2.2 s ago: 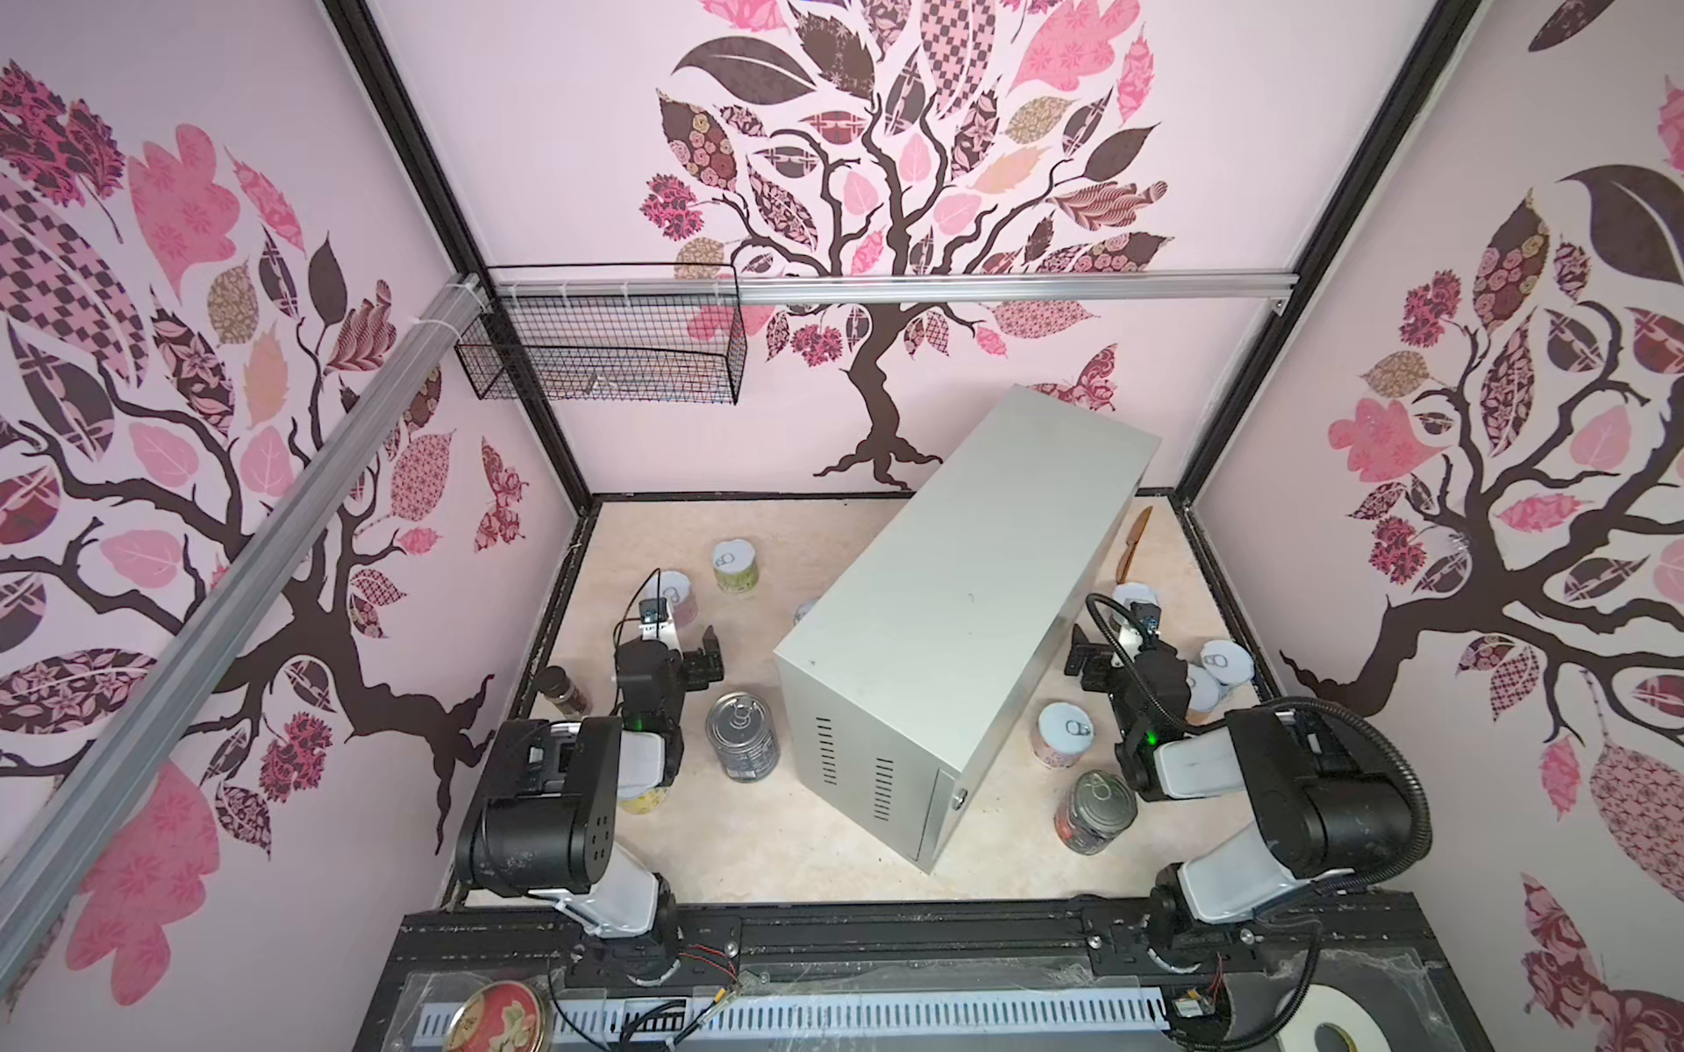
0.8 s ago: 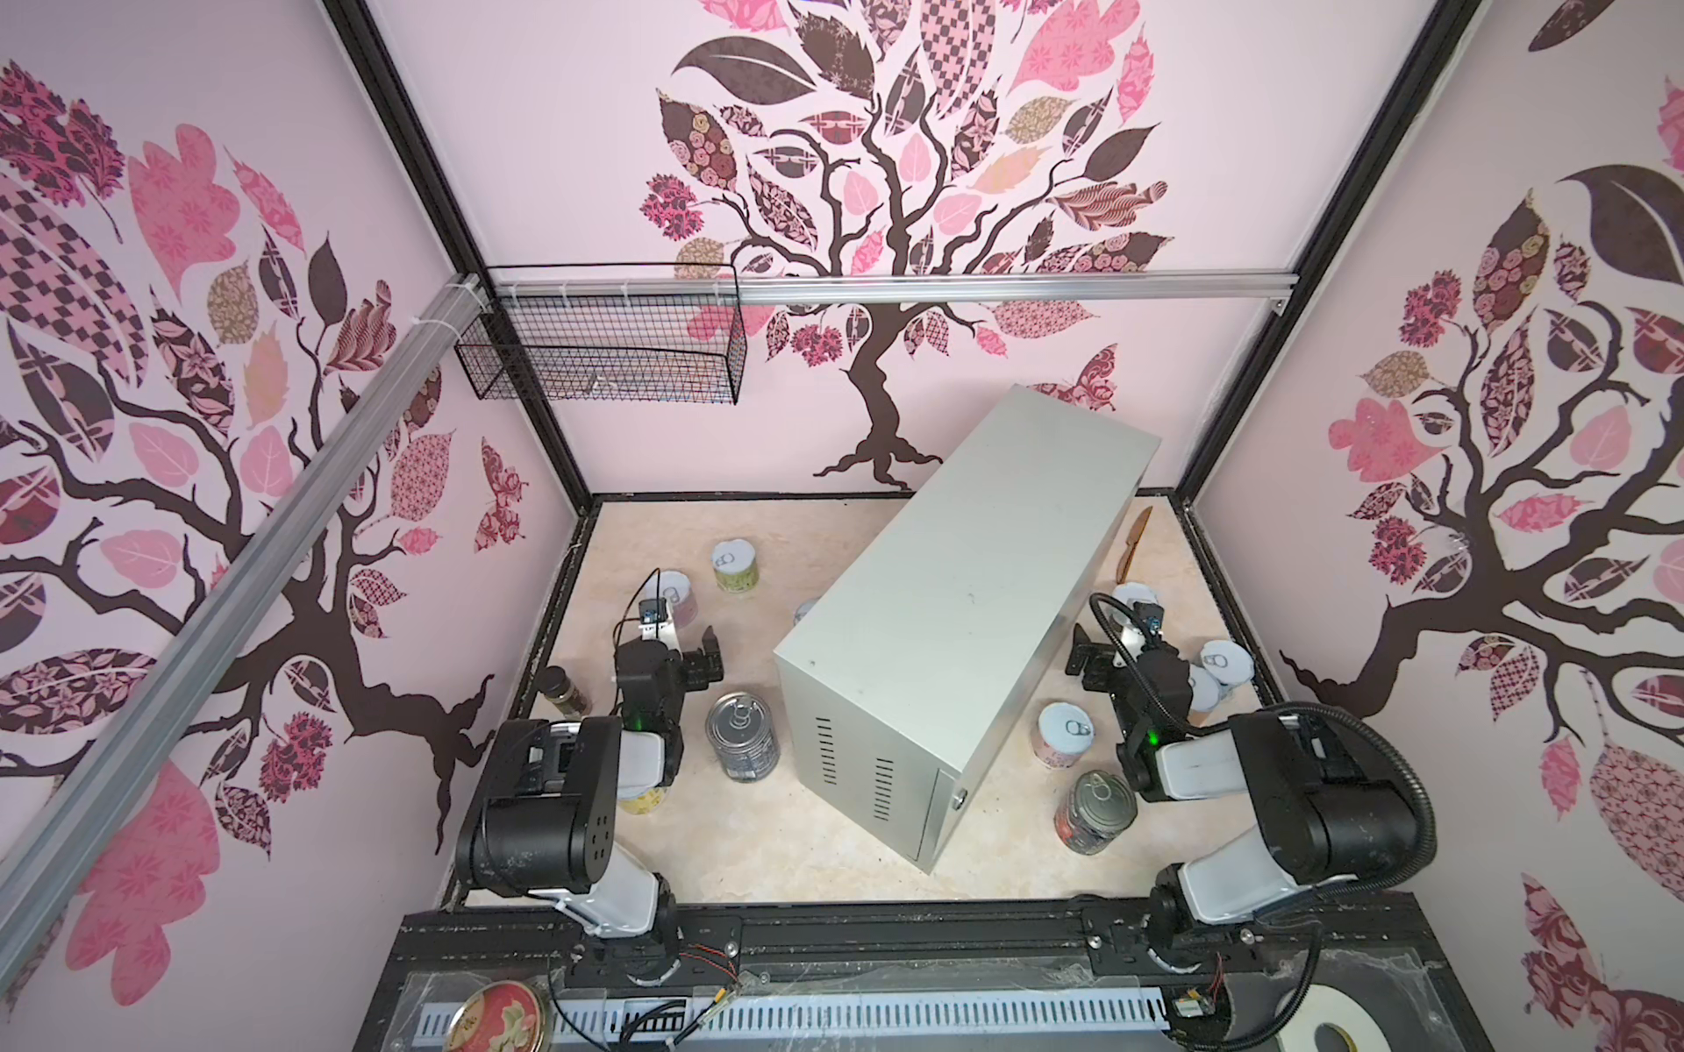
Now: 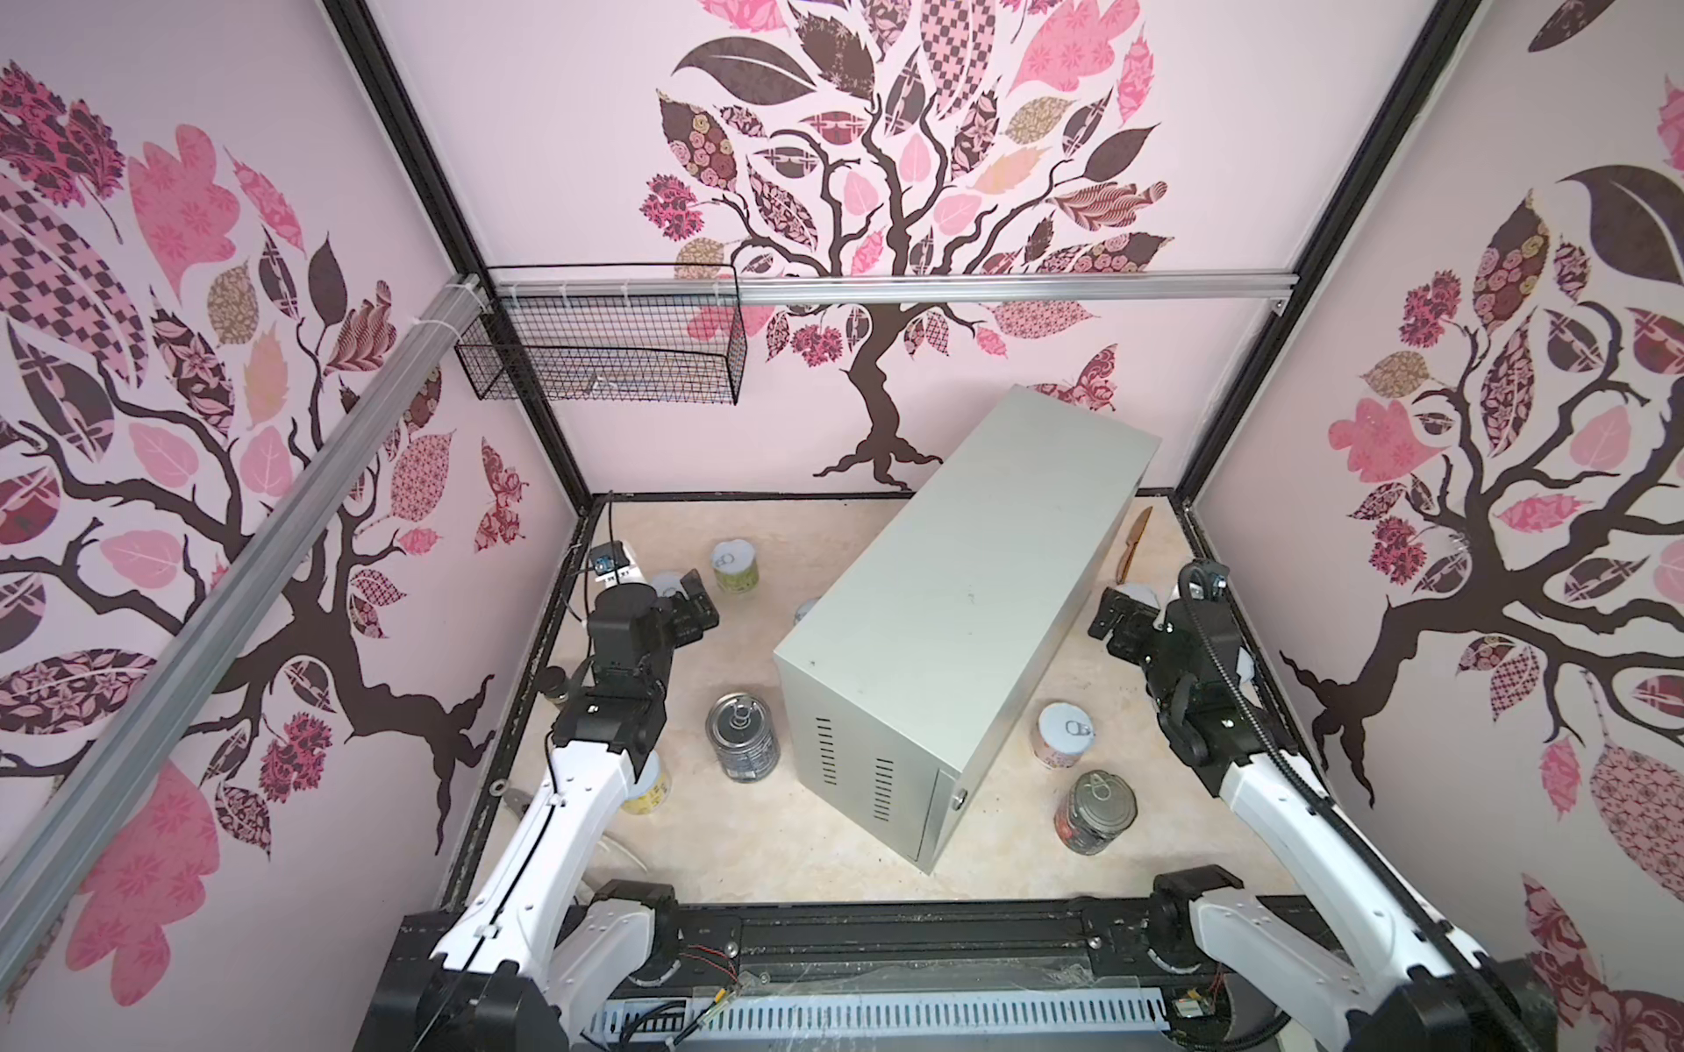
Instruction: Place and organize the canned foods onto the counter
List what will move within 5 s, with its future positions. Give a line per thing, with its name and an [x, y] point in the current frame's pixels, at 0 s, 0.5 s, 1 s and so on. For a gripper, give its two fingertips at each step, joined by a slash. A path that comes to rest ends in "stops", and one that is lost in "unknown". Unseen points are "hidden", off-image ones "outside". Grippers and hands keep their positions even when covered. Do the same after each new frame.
dark tomato can: [1095, 810] [1095, 810] [1095, 810] [1095, 810] [1094, 810] [1088, 810] [1081, 810] [1092, 769] [1097, 722] [1085, 649] [1074, 576]
robot's left gripper: [629, 595]/[695, 571] [671, 660]/[739, 639] [678, 684]/[746, 664] [697, 701]/[761, 684] [715, 700]/[777, 686] [716, 700]/[778, 686] [715, 700]/[777, 687] [701, 685]/[768, 674] [679, 652]/[753, 649] [671, 615]/[752, 620] [670, 599]/[752, 609]
robot's right gripper: [1107, 591]/[1173, 616] [1094, 648]/[1158, 675] [1053, 712]/[1122, 732] [1068, 730]/[1139, 759] [1065, 775]/[1134, 802] [1053, 793]/[1121, 814] [1061, 793]/[1116, 808] [1056, 770]/[1112, 781] [1098, 706]/[1160, 712] [1125, 636]/[1194, 631] [1066, 561]/[1134, 549]

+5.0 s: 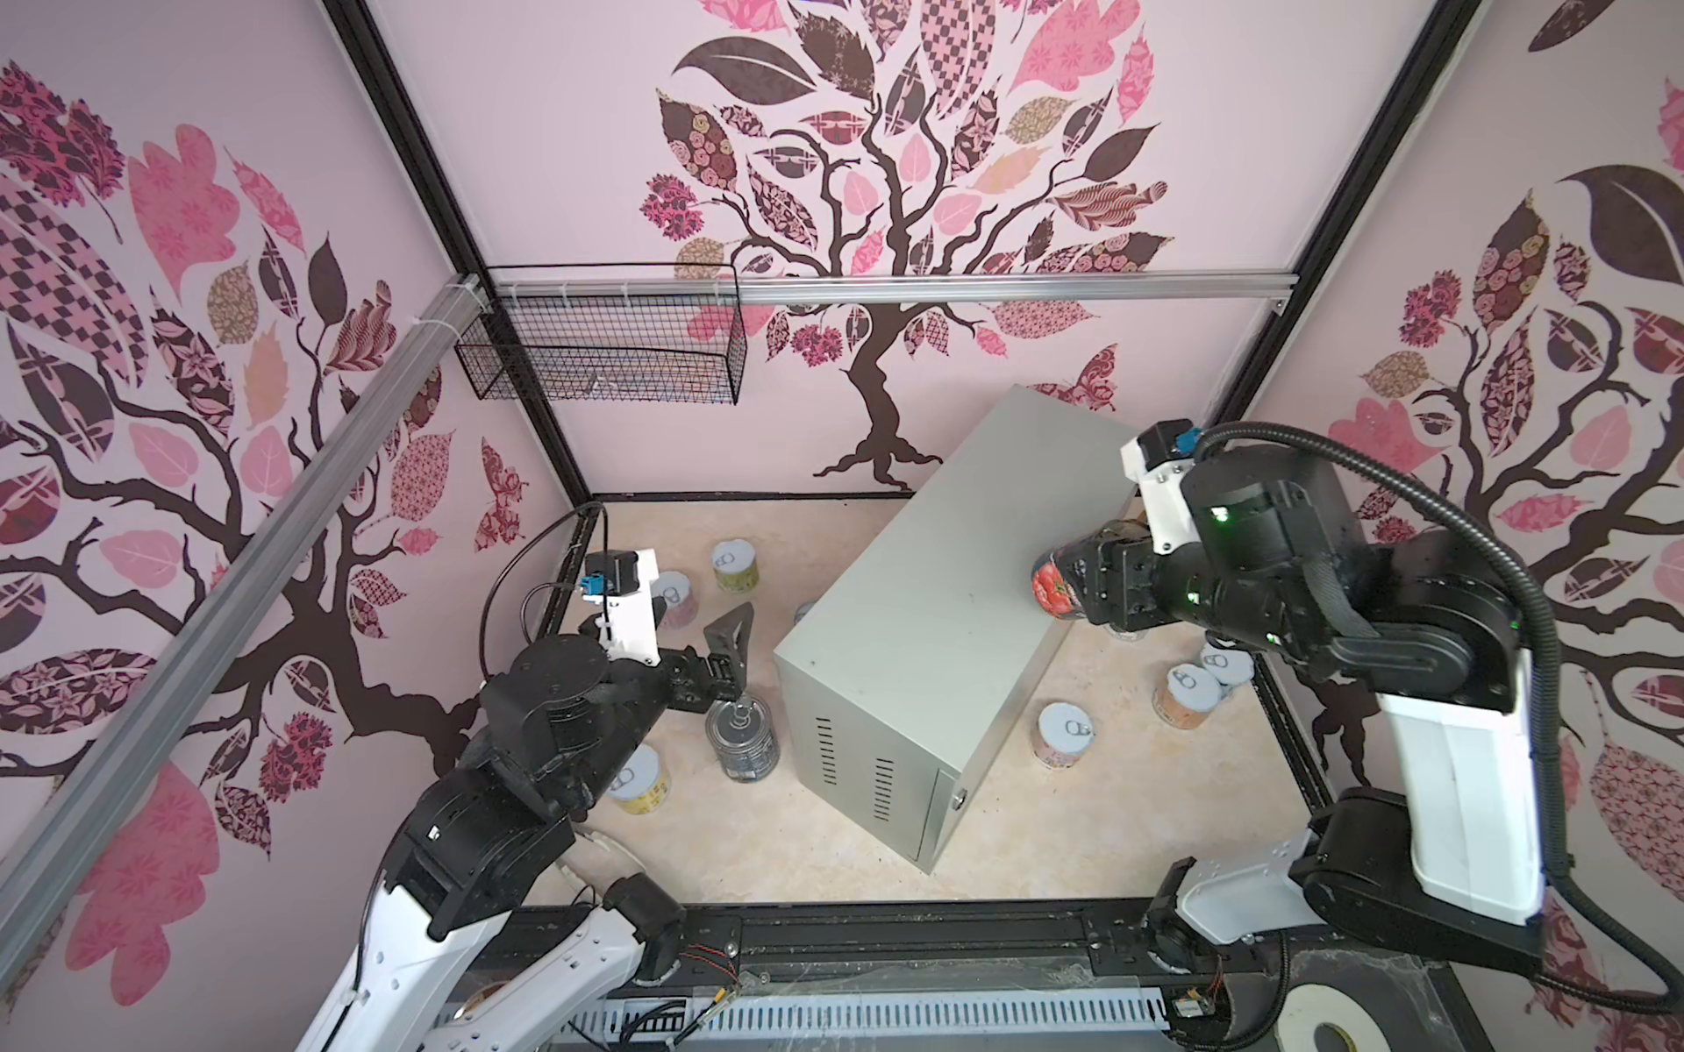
dark tomato can: [1074, 576] [1030, 561] [1006, 545] [1000, 542] [996, 542] [993, 542] [994, 529] [1024, 493] [1045, 436] [1032, 402] [1030, 394]
robot's left gripper: [670, 599]/[752, 609] [679, 598]/[760, 609] [681, 599]/[761, 612] [684, 598]/[764, 613] [672, 610]/[752, 624] [668, 615]/[749, 625] [681, 606]/[762, 615] [705, 592]/[783, 603] [711, 584]/[789, 597] [699, 584]/[779, 597] [697, 585]/[777, 597]
robot's right gripper: [1066, 561]/[1134, 549] [1012, 553]/[1076, 539] [971, 539]/[1050, 519] [969, 561]/[1049, 537] [973, 571]/[1046, 547] [960, 551]/[1021, 529] [960, 536]/[1014, 518] [1009, 486]/[1066, 480] [1024, 431]/[1079, 430] [1001, 398]/[1054, 396] [1004, 392]/[1057, 391]

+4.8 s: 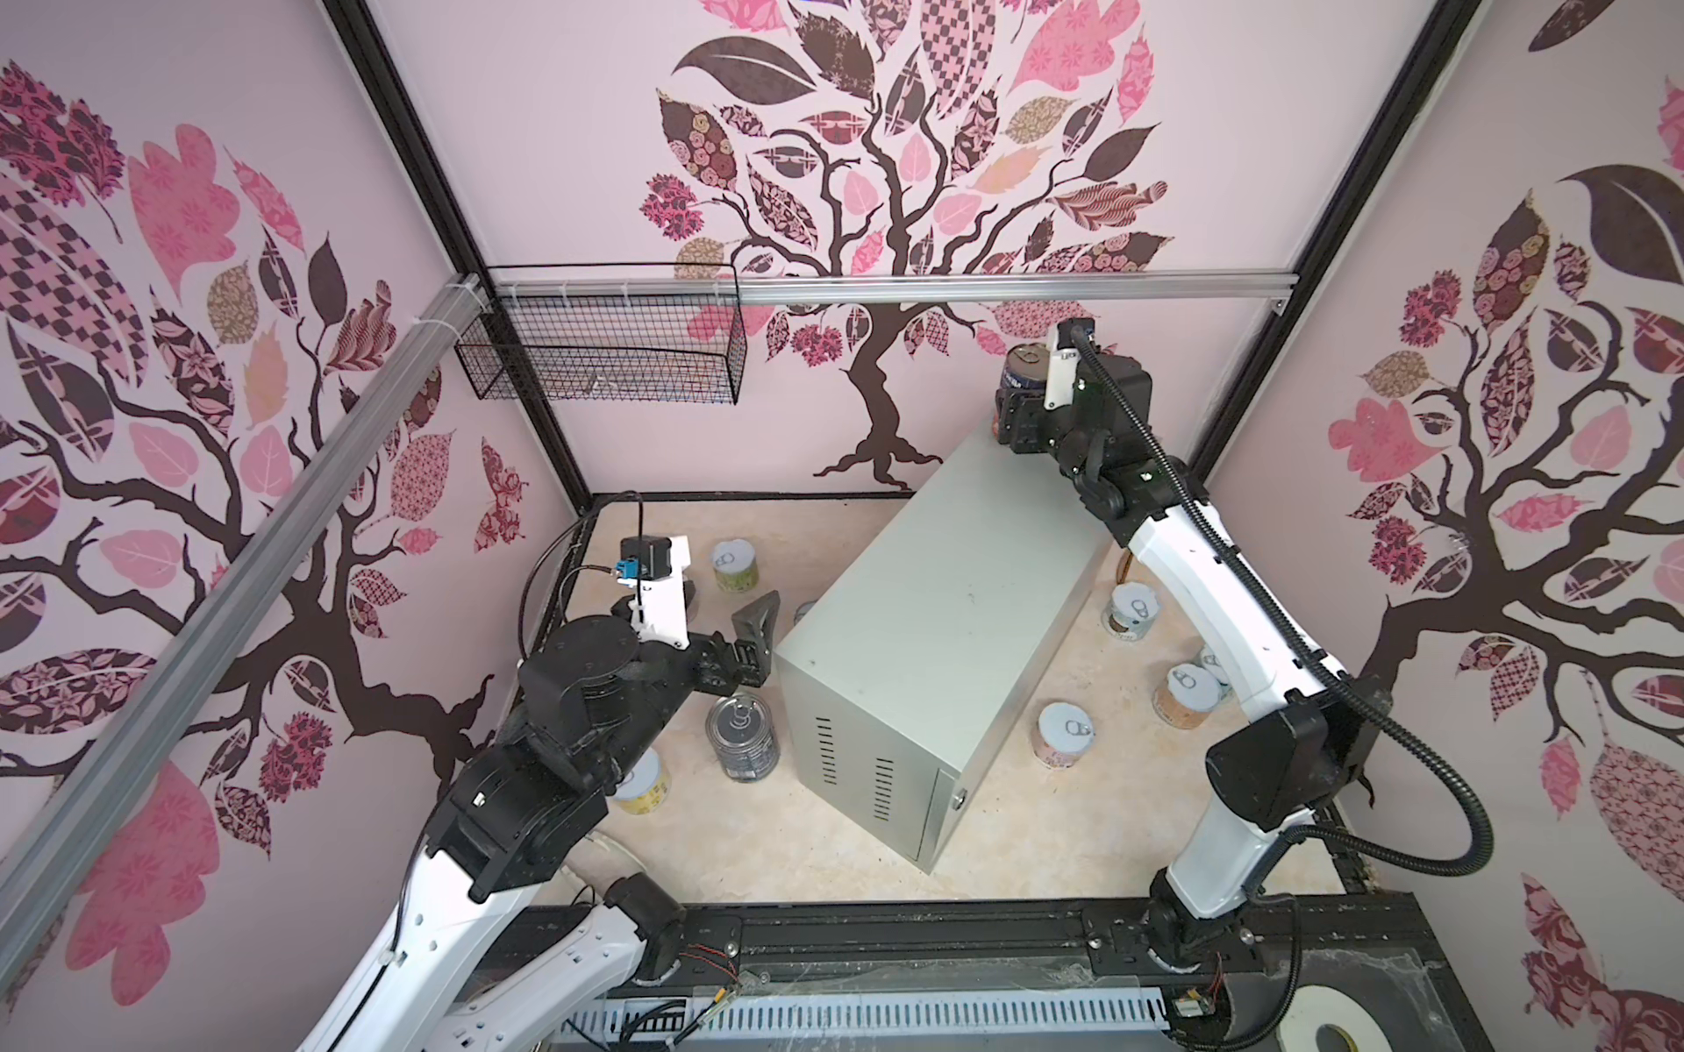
robot's left gripper: [698, 584]/[778, 597] [691, 595]/[770, 602] [646, 609]/[728, 602] [624, 651]/[707, 637] [656, 694]/[732, 682] [683, 713]/[754, 699] [702, 722]/[770, 707] [707, 730]/[774, 714] [711, 729]/[775, 710] stops
robot's right gripper: [1002, 393]/[1055, 391] [1002, 395]/[1062, 393] [1004, 411]/[1075, 408] [1076, 449]/[1155, 453] [1099, 599]/[1166, 614] [1087, 679]/[1144, 709] [1050, 701]/[1109, 721] [1049, 704]/[1109, 724] [1045, 699]/[1104, 719] [1029, 709]/[1086, 724] [1024, 701]/[1082, 712]

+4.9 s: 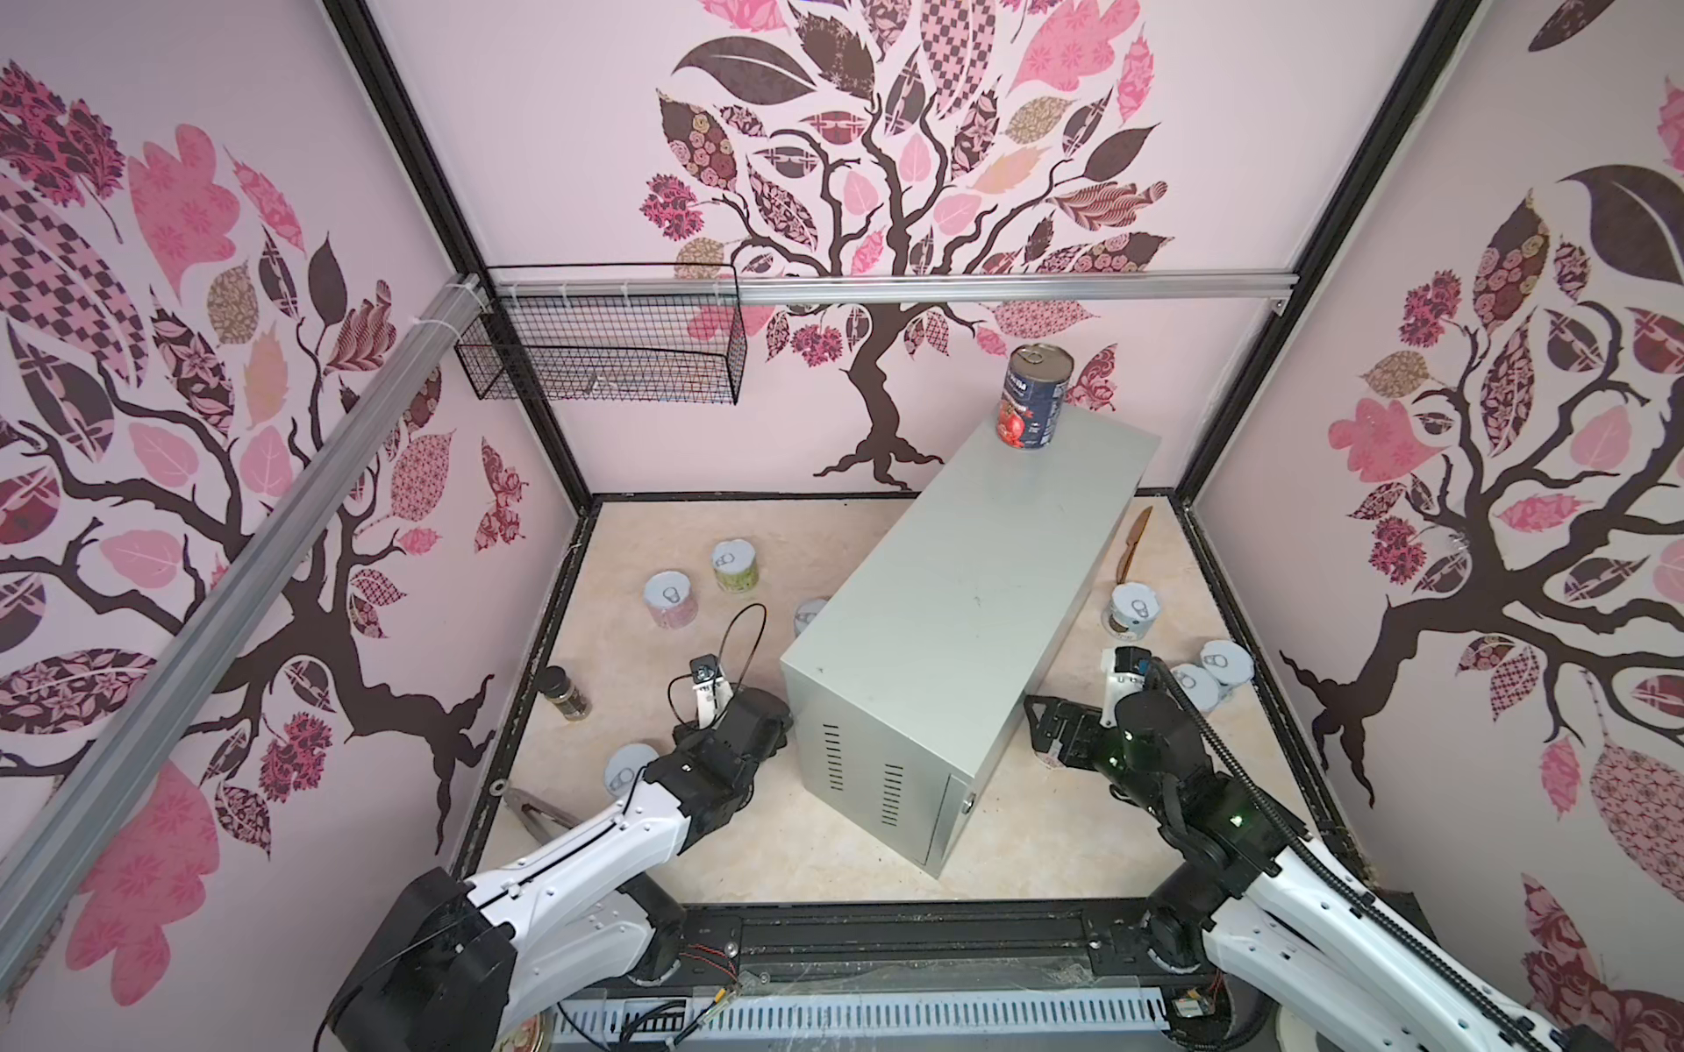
large blue soup can: hidden hidden hidden [762, 566] [879, 568] [938, 562] [975, 550] stops
robot's left gripper: [707, 721]/[764, 703] [696, 704]/[758, 692] [681, 605]/[754, 601] [700, 518]/[780, 530] [817, 509]/[890, 548] [911, 517]/[977, 562] [952, 498]/[1018, 542] [956, 470]/[1033, 520] [819, 457]/[908, 503] [719, 567]/[800, 586] [692, 623]/[769, 631]
robot's right gripper: [1024, 701]/[1082, 713] [1023, 702]/[1082, 711] [1027, 690]/[1088, 694] [1028, 690]/[1088, 686] [1044, 677]/[1102, 664] [1065, 676]/[1123, 660] [1079, 674]/[1138, 654] [1091, 672]/[1147, 639] [1059, 646]/[1114, 606] [1014, 606]/[1068, 568] [980, 572]/[1033, 538]

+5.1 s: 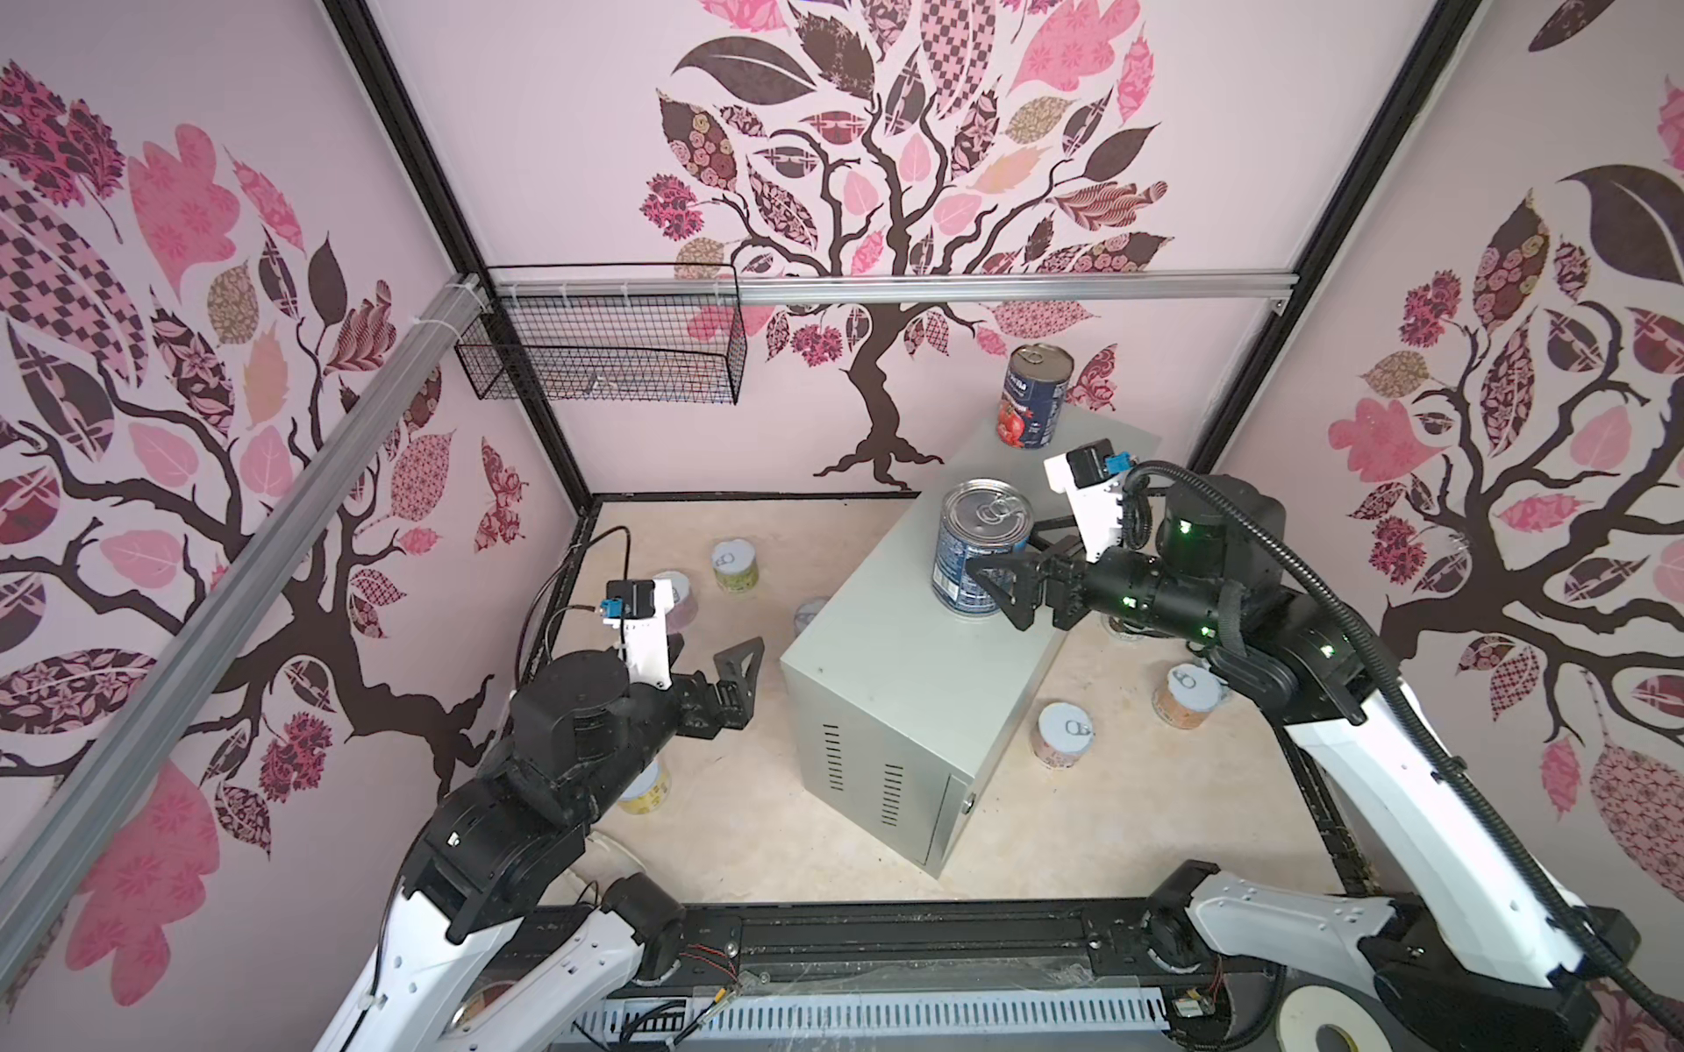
large blue soup can: [981, 547] [966, 547] [955, 539] [955, 537] [993, 521] [1050, 498] [1094, 472] [1113, 442] [1105, 420] stops
robot's left gripper: [687, 636]/[763, 643] [681, 659]/[756, 665] [675, 668]/[750, 674] [686, 663]/[761, 668] [694, 645]/[769, 652] [705, 631]/[780, 639] stops
robot's right gripper: [967, 567]/[1021, 533] [931, 563]/[986, 526] [919, 554]/[975, 517] [909, 546]/[966, 509] [918, 531]/[973, 500] [998, 496]/[1063, 480] [1057, 467]/[1129, 461] [1095, 417]/[1166, 420] [1072, 402]/[1139, 402] stops

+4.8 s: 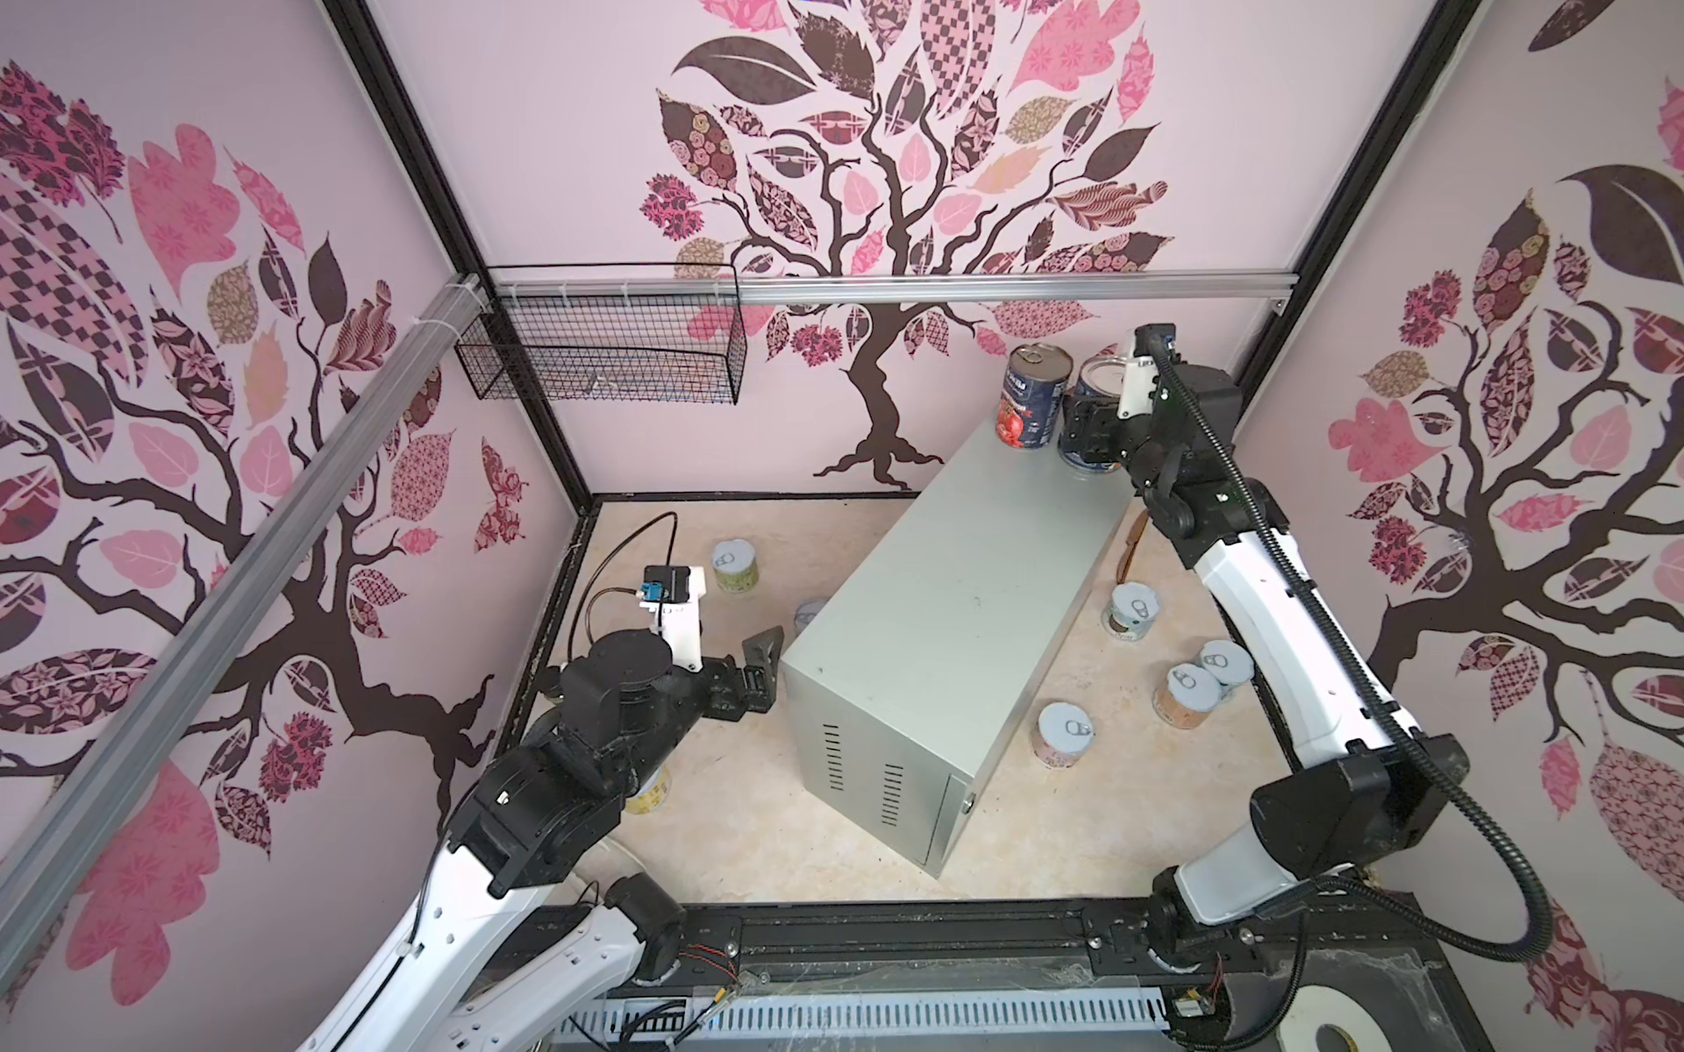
robot's left gripper: [705, 624]/[782, 633] [707, 624]/[783, 633] [685, 623]/[764, 631] [641, 644]/[724, 651] [634, 701]/[713, 703] [667, 727]/[741, 720] [704, 728]/[772, 717] stops
robot's right gripper: [1067, 398]/[1133, 396] [1060, 405]/[1135, 401] [1100, 387]/[1185, 386] [1180, 451]/[1271, 457] [1140, 597]/[1211, 614] [1101, 667]/[1162, 695] [1059, 707]/[1117, 735] [1037, 707]/[1095, 731] [1041, 708]/[1103, 729] stops

